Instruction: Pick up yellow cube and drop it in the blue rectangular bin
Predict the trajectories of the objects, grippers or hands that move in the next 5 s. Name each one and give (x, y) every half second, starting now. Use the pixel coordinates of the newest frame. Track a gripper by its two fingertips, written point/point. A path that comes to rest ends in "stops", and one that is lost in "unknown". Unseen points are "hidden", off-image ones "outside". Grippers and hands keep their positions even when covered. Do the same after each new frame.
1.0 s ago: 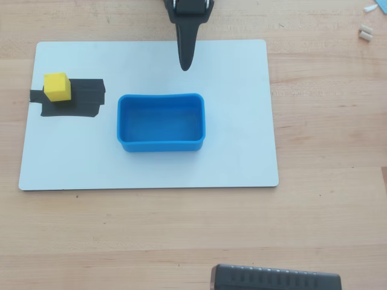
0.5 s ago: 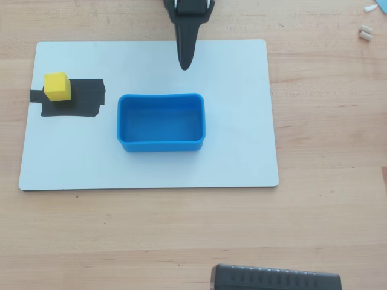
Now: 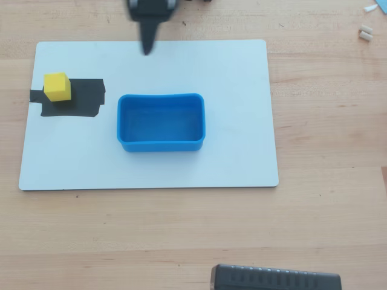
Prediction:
yellow cube: (57, 87) (57, 87) (57, 87) (57, 87) (57, 87) (61, 81) (101, 77) (149, 74) (163, 100) (184, 126) (184, 125)
gripper: (146, 52)/(146, 52) (68, 64)/(68, 64) (52, 71)/(52, 74) (47, 66)/(45, 97) (61, 72)/(60, 104) (61, 73)/(60, 91) (94, 58)/(92, 78) (145, 59)/(146, 79) (160, 93)/(160, 109) (171, 98)/(175, 124) (182, 61)/(182, 62)

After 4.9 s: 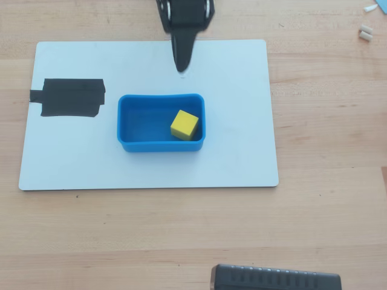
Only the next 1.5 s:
gripper: (181, 67)/(181, 69) (187, 63)/(187, 63) (186, 68)/(186, 68) (185, 67)/(185, 67)

